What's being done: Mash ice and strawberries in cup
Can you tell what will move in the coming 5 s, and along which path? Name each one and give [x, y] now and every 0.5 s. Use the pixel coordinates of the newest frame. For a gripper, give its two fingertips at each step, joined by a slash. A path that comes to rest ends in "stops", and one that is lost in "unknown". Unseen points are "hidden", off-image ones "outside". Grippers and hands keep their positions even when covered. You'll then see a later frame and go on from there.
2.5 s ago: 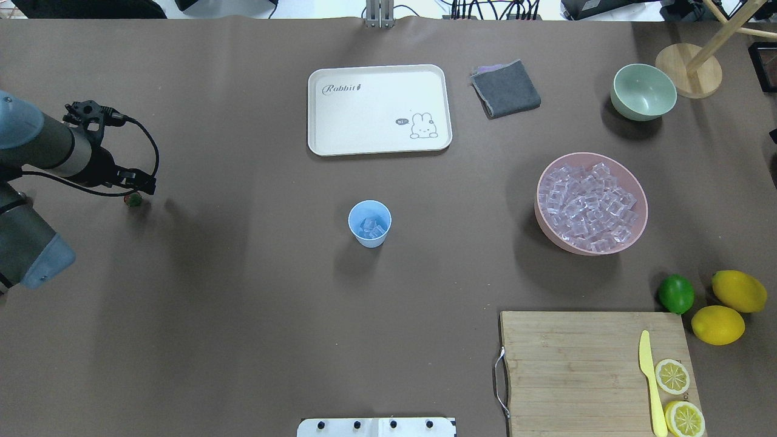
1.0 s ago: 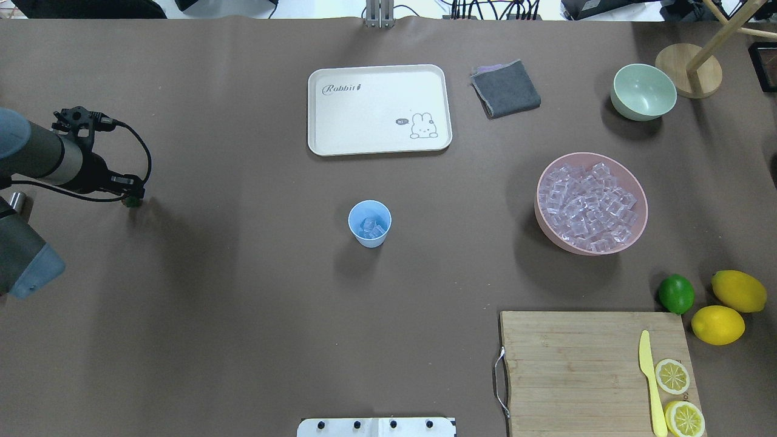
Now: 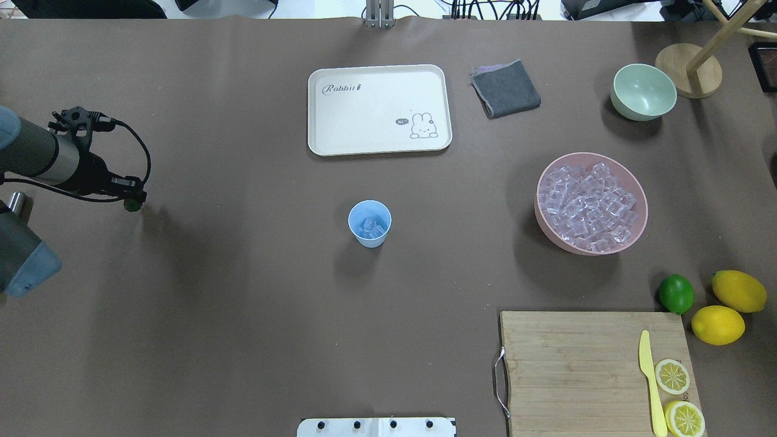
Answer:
red strawberry with green top: [132, 203] [154, 184] [223, 179] [311, 200] [342, 213] [365, 210] [371, 215] [378, 224] [377, 229] stops
robot's left gripper: [133, 195]/[145, 196] [172, 164]/[186, 165] [251, 167]/[265, 166] [306, 192]/[322, 190] [338, 206]/[353, 204] [359, 203]/[373, 200] [364, 206]/[379, 203] [360, 212]/[386, 207] [312, 209]/[357, 200] [242, 182]/[286, 176] [144, 150]/[188, 150]

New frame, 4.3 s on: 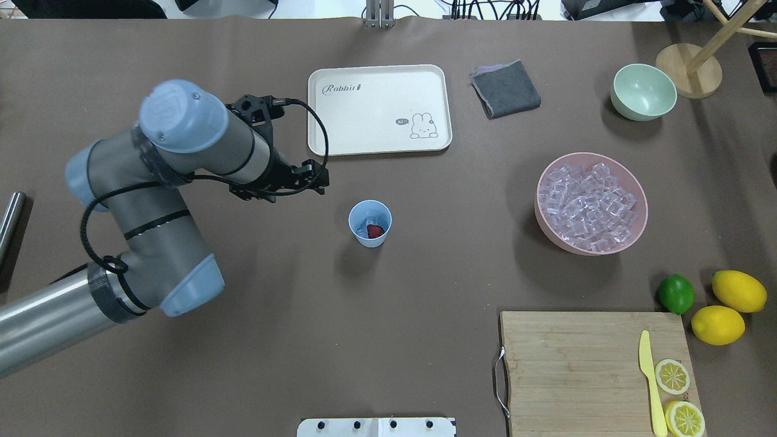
steel muddler with black tip: [2, 238] [2, 238] [2, 238] [2, 238] [2, 238] [2, 238] [2, 238] [2, 238] [3, 238] [12, 238] [40, 211]
robot's left gripper: [278, 196]/[322, 189] [190, 165]/[234, 162] [81, 136]/[126, 139] [15, 152]/[56, 157] outside/[27, 184] outside/[22, 189] outside/[28, 195] [1, 203]/[30, 204] [17, 205]/[29, 206] [25, 198]/[37, 199] [47, 174]/[59, 176]

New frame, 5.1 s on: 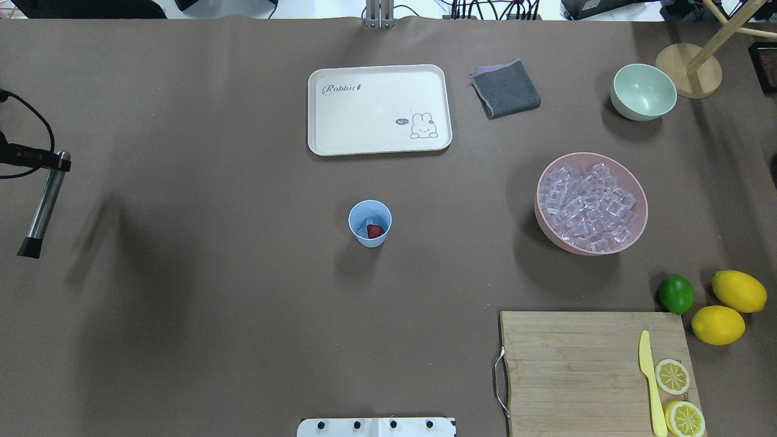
steel muddler with black tip: [46, 205] [125, 158] [225, 163] [307, 162] [349, 152] [363, 160] [372, 168] [376, 180] stops
robot's left gripper: [58, 165]/[69, 166] [142, 112]/[152, 115] [250, 120]/[260, 126] [329, 119]/[339, 126] [375, 86]/[386, 93] [384, 103]/[392, 112] [385, 127]/[393, 136] [389, 139]/[397, 148] [393, 136]/[401, 145] stops

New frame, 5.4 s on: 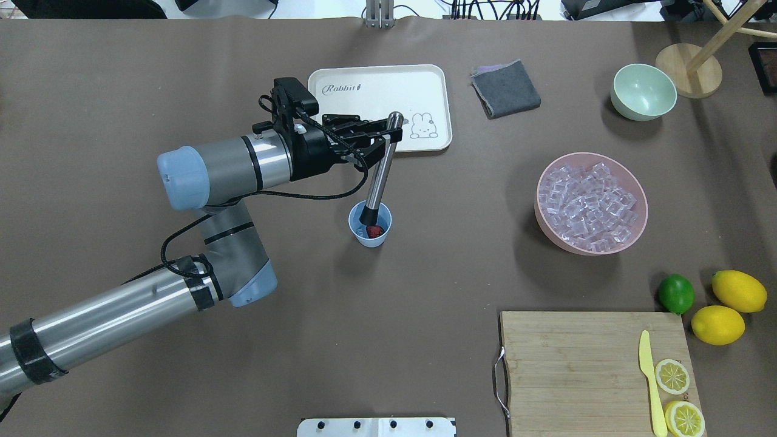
steel muddler with black tip: [382, 169] [382, 166] [382, 178] [383, 182] [384, 175] [301, 150] [157, 148] [48, 190] hidden hidden hidden
robot's left gripper: [393, 124]/[402, 132] [392, 117]/[401, 125] [392, 136]/[401, 144] [394, 140]/[403, 148] [389, 107]/[398, 115] [313, 82]/[321, 88] [159, 100]/[165, 104] [40, 160]/[47, 160] outside outside outside

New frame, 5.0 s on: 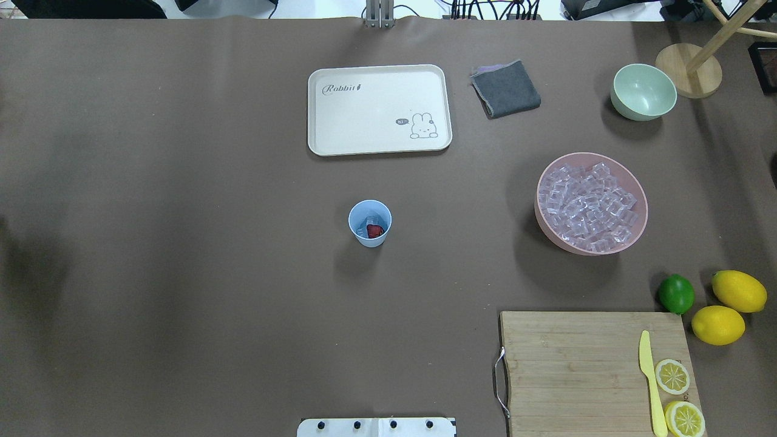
steel muddler with black tip: hidden [1, 222] [5, 218] [23, 221] stops
robot's left gripper: outside outside/[6, 188] [15, 180]/[27, 181] [10, 167]/[42, 167] outside/[31, 113] outside outside outside outside outside outside

